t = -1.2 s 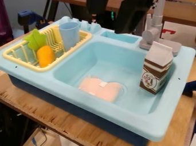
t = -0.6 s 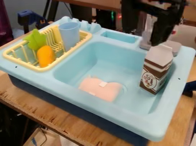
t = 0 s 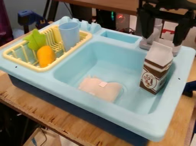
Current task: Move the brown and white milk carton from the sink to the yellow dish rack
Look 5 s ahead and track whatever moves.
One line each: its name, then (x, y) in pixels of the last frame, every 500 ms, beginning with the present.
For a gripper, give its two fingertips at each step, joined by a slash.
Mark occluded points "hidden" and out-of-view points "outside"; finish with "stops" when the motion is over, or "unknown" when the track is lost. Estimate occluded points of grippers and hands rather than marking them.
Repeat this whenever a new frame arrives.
brown and white milk carton: (156, 69) (156, 69) (156, 68) (155, 67) (136, 54) (99, 27) (63, 0) (41, 0) (45, 1) (43, 5) (45, 10)
black robot gripper: (146, 38)/(177, 46) (147, 44)/(177, 52) (146, 49)/(175, 58) (141, 53)/(168, 60) (137, 54)/(161, 60) outside outside outside outside outside outside

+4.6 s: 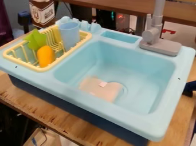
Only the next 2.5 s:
brown and white milk carton: (42, 6) (46, 11) (49, 17) (52, 23) (52, 25) (52, 26)

